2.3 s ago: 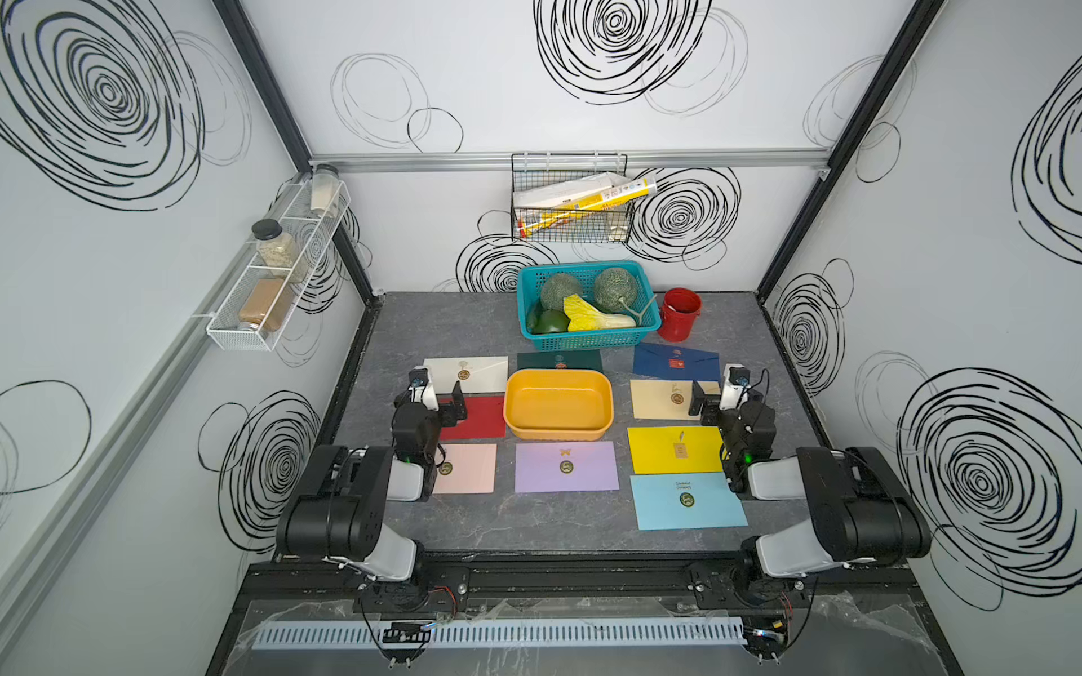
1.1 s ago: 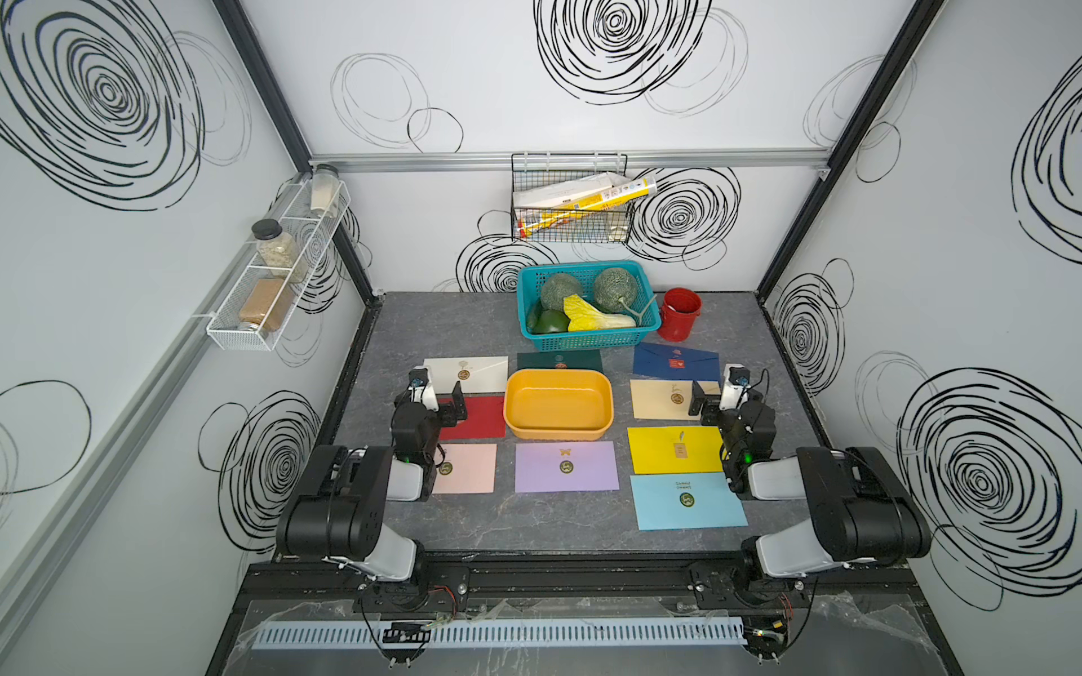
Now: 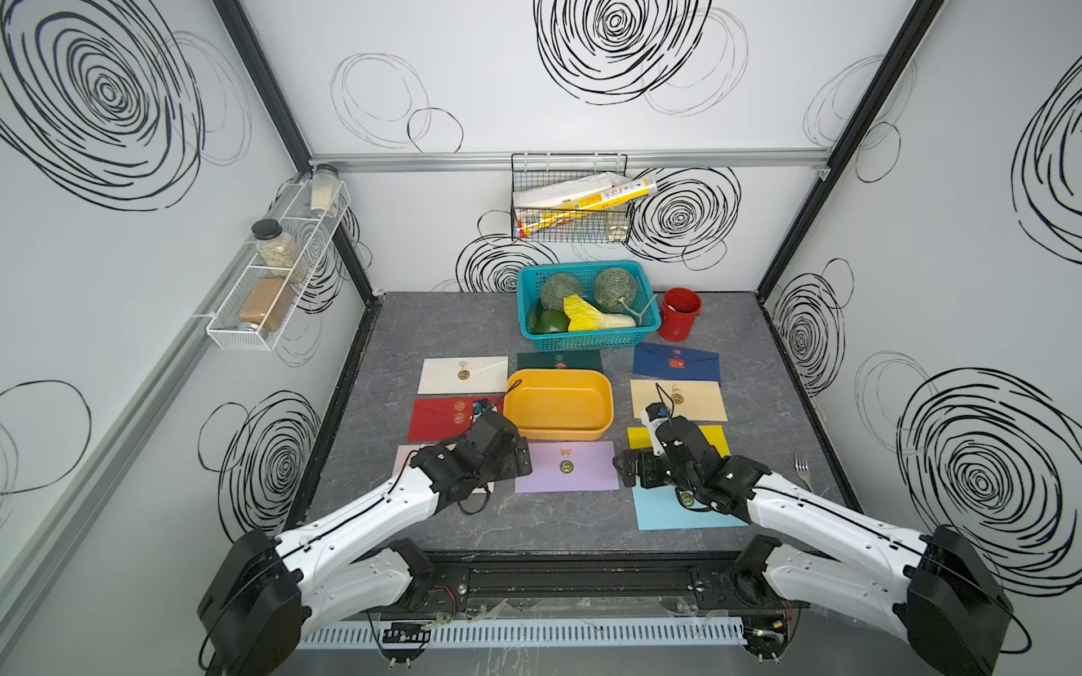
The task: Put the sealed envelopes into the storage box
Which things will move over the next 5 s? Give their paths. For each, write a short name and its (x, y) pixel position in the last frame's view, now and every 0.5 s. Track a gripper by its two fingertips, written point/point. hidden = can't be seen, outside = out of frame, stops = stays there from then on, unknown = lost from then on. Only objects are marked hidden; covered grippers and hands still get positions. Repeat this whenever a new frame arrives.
left gripper: (526, 441)/(531, 472) (535, 444)/(538, 474) (544, 447)/(545, 476) (551, 449)/(551, 478) (552, 449)/(552, 478) (551, 453)/(551, 484) (552, 458)/(552, 488) (556, 466)/(554, 497) (560, 473)/(555, 505) (560, 474)/(555, 507) (573, 468)/(563, 499)
right gripper: (622, 485)/(619, 453) (608, 484)/(605, 453) (594, 484)/(592, 453) (583, 483)/(581, 453) (580, 482)/(578, 451) (580, 482)/(578, 451) (578, 484)/(578, 453) (577, 486)/(577, 455) (575, 488)/(575, 457) (581, 495)/(579, 466) (589, 502)/(584, 474)

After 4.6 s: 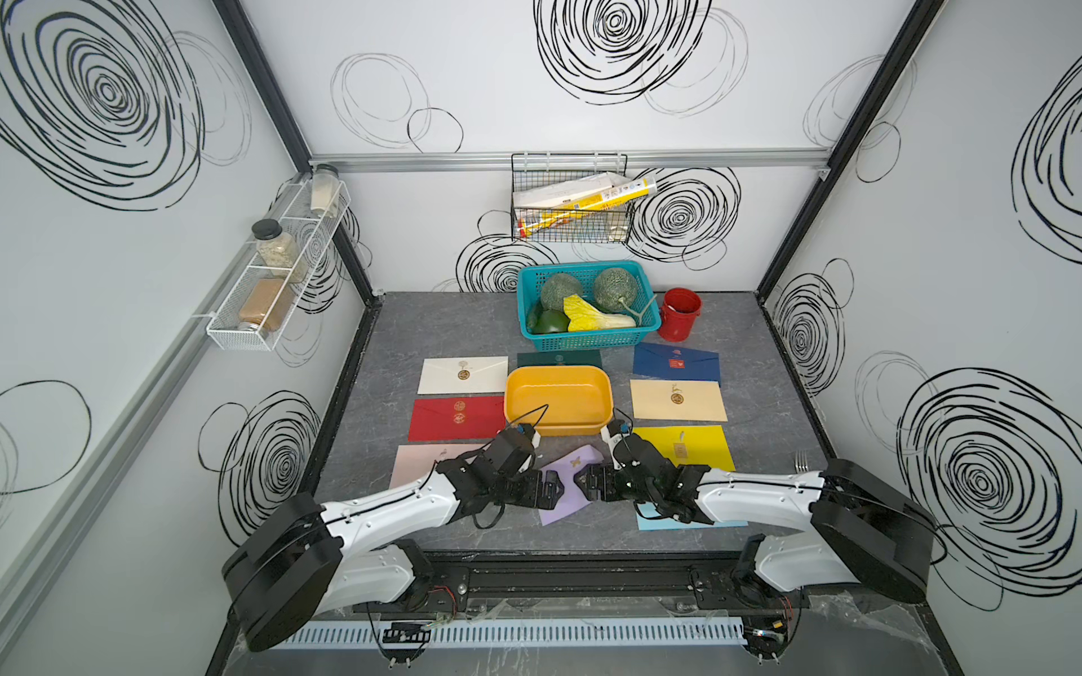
lavender envelope: (565, 482) (571, 487) (575, 493) (578, 499) (580, 501) (591, 510) (602, 463) (602, 382) (563, 382) stops
left gripper: (560, 473)/(555, 507) (576, 466)/(565, 497) (575, 473)/(563, 495) (577, 475)/(572, 487) (581, 476)/(576, 488) (584, 482)/(581, 491) (593, 450)/(590, 457) (598, 380)/(595, 387) (578, 387)/(573, 394) stops
right gripper: (583, 497)/(580, 468) (590, 504)/(585, 475) (595, 510)/(587, 482) (600, 516)/(588, 485) (602, 517)/(588, 486) (605, 520)/(590, 489) (612, 496)/(600, 462) (632, 465)/(627, 429) (627, 468)/(624, 434) (622, 465)/(619, 431) (617, 464)/(613, 430)

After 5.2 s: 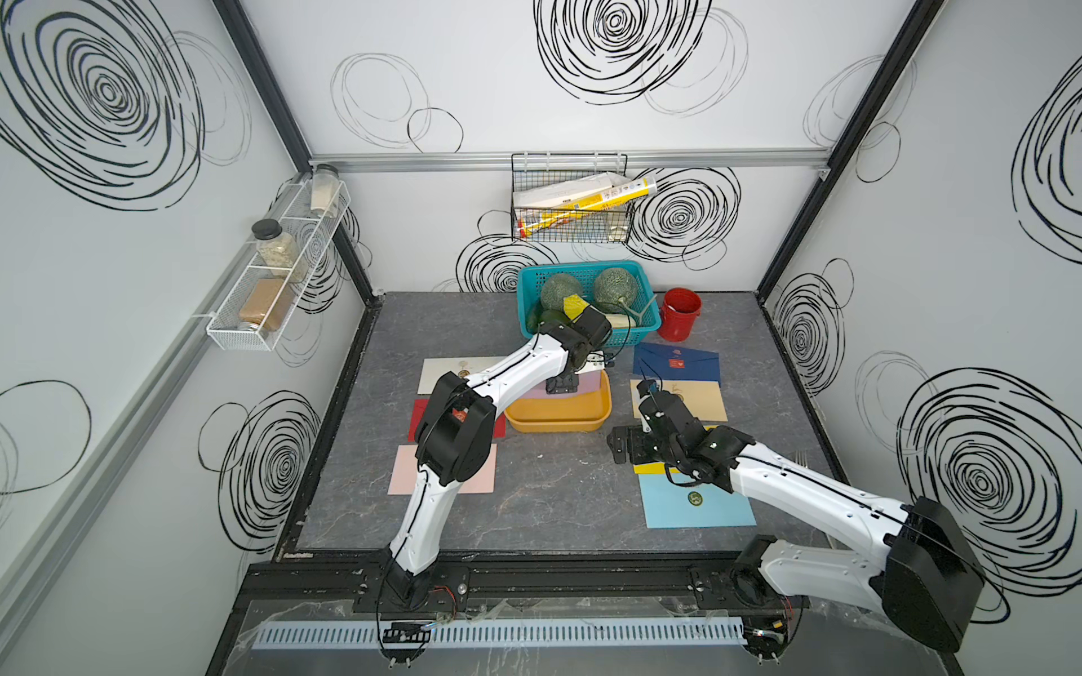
pink envelope: (443, 468) (443, 468) (443, 468) (443, 468) (443, 468) (465, 472) (520, 480) (532, 482) stops
left gripper: (576, 387)/(571, 392) (588, 350)/(561, 360) (499, 286)/(499, 316) (453, 385)/(465, 412) (478, 432)/(487, 455) (511, 452)/(516, 471) (573, 474)/(574, 487) (567, 472)/(567, 488) (544, 463)/(545, 485) (522, 455)/(523, 482) (523, 453)/(524, 483)
right gripper: (615, 463)/(610, 429) (617, 460)/(612, 426) (610, 450)/(605, 416) (570, 490)/(560, 458) (568, 486)/(560, 454) (580, 478)/(573, 445) (611, 460)/(607, 426) (606, 465)/(604, 433) (592, 477)/(592, 447) (578, 488)/(581, 460) (572, 489)/(574, 462)

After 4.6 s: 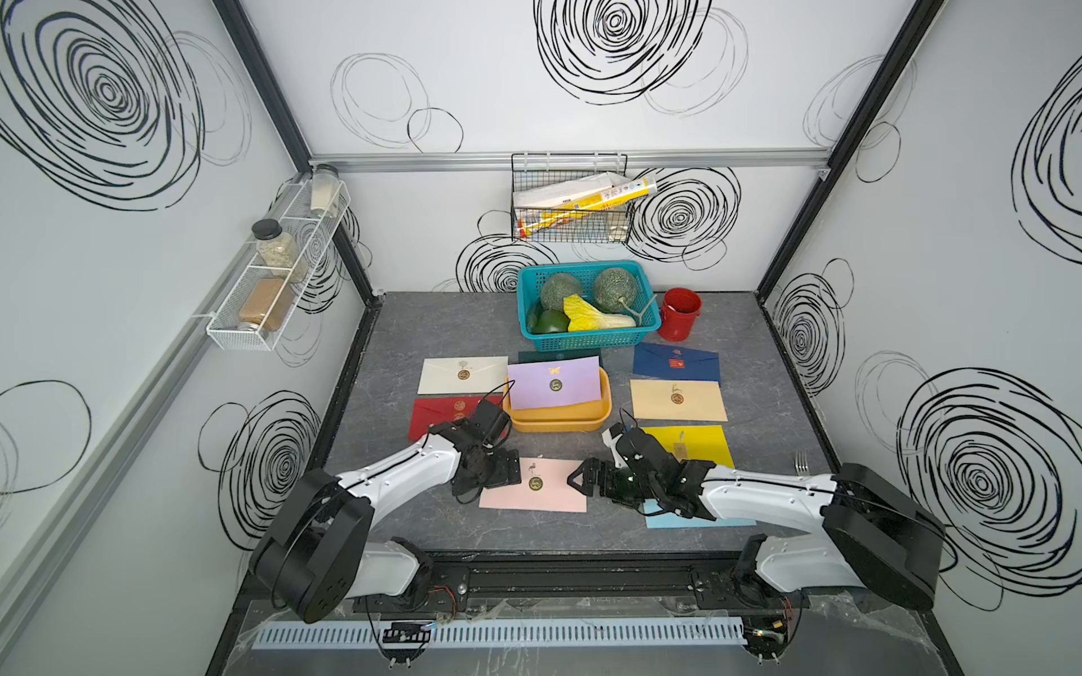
pink envelope: (534, 483) (539, 480) (543, 477) (542, 472) (543, 471) (548, 475) (553, 481) (556, 485) (559, 489) (564, 491) (582, 454)
left gripper: (517, 453)/(519, 482) (525, 453)/(526, 483) (533, 453)/(533, 485) (537, 456)/(537, 488) (539, 454)/(539, 486) (538, 443)/(539, 475) (555, 438)/(548, 466) (563, 451)/(553, 475) (566, 458)/(558, 474) (566, 461)/(561, 469) (582, 432)/(577, 439)
right gripper: (575, 490)/(578, 463) (571, 489)/(573, 461) (568, 488)/(568, 460) (558, 482)/(558, 452) (555, 482)/(554, 451) (563, 490)/(560, 460) (573, 498)/(565, 468) (577, 502)/(566, 474) (579, 505)/(566, 476) (583, 507)/(570, 479) (605, 496)/(596, 464)

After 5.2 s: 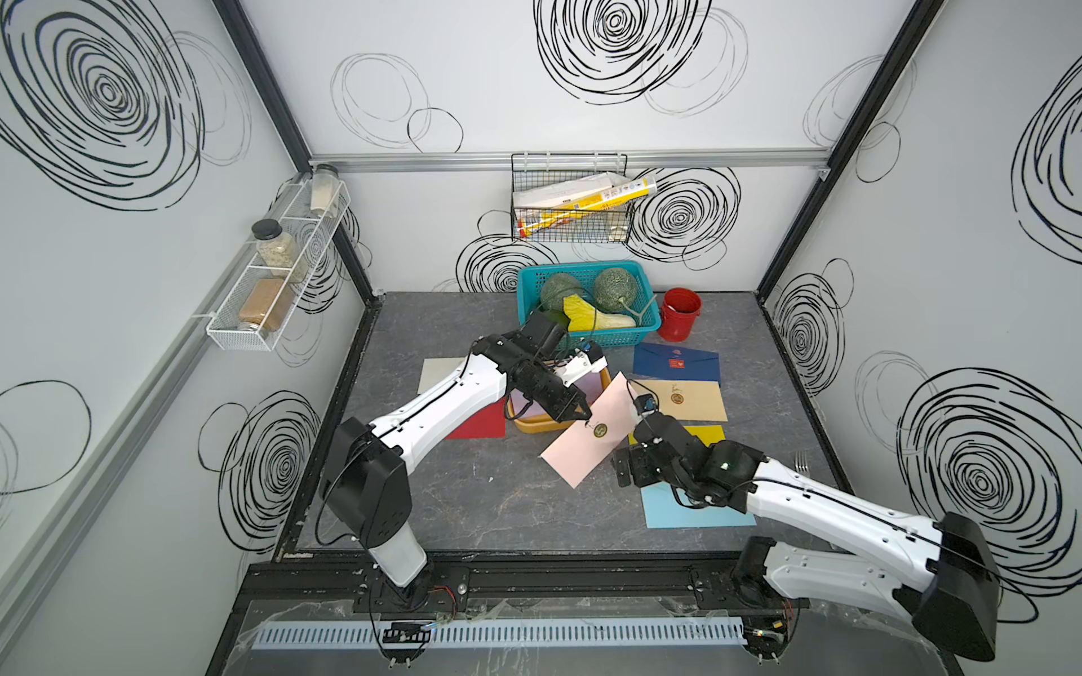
pink envelope: (592, 429) (582, 404) (572, 379) (567, 374) (566, 384) (565, 392) stops
left gripper: (592, 412)/(587, 419) (585, 400)/(580, 406) (578, 387)/(573, 394) (583, 384)/(578, 389) (585, 384)/(579, 390) (582, 377)/(555, 385) (565, 348)/(545, 369) (472, 323)/(477, 353) (489, 380)/(494, 409) stops
right gripper: (619, 487)/(612, 453) (627, 474)/(622, 440) (635, 461)/(631, 428) (632, 457)/(630, 423) (631, 456)/(629, 422) (629, 456)/(626, 422) (623, 451)/(619, 418) (615, 446)/(612, 412) (595, 451)/(592, 421) (610, 407)/(609, 379) (612, 405)/(610, 378)

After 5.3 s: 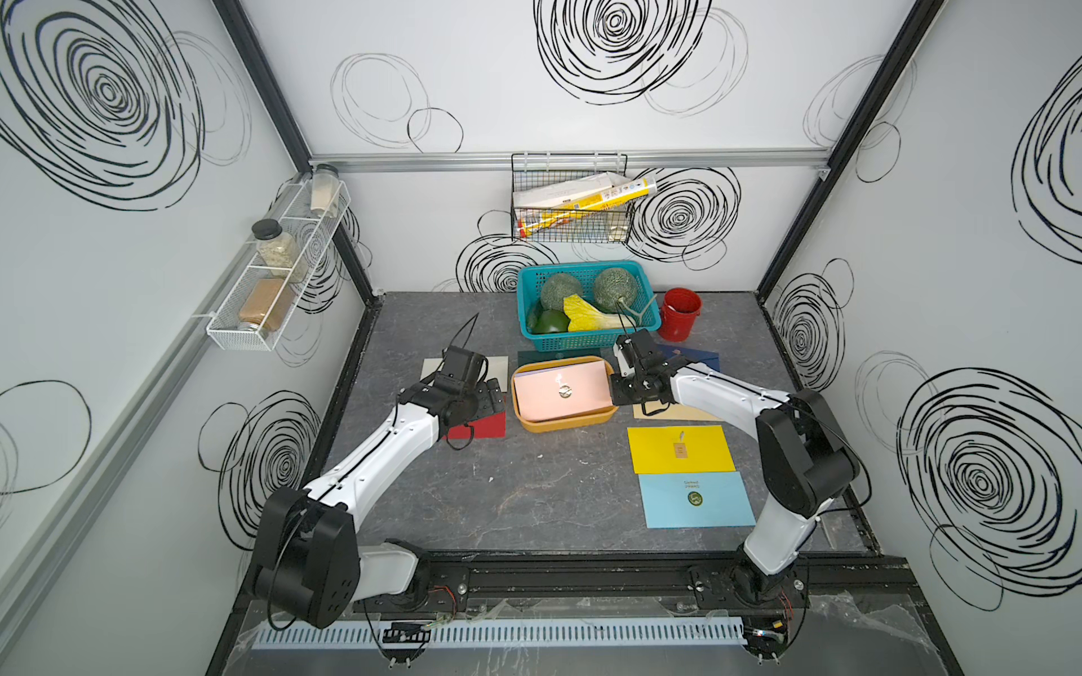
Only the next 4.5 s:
pink envelope: (563, 392) (565, 400) (567, 408) (568, 411) (568, 411) (568, 411) (568, 411) (559, 407) (548, 402) (543, 402)
orange storage box: (565, 394) (567, 402) (569, 410) (570, 412) (570, 412) (570, 412) (570, 412) (562, 410) (549, 407) (544, 406)
left gripper: (497, 380)/(502, 409) (505, 374)/(509, 403) (512, 367)/(516, 397) (528, 366)/(531, 398) (546, 367)/(549, 401) (559, 370)/(562, 403) (614, 379)/(614, 406) (688, 394)/(684, 423) (682, 402)/(679, 429) (683, 390)/(681, 419)
right gripper: (614, 404)/(610, 377) (622, 403)/(621, 375) (630, 402)/(631, 374) (644, 402)/(646, 374) (659, 402)/(663, 375) (660, 408)/(664, 381) (658, 404)/(663, 377) (706, 381)/(714, 354) (708, 386)/(717, 361) (702, 390)/(712, 365)

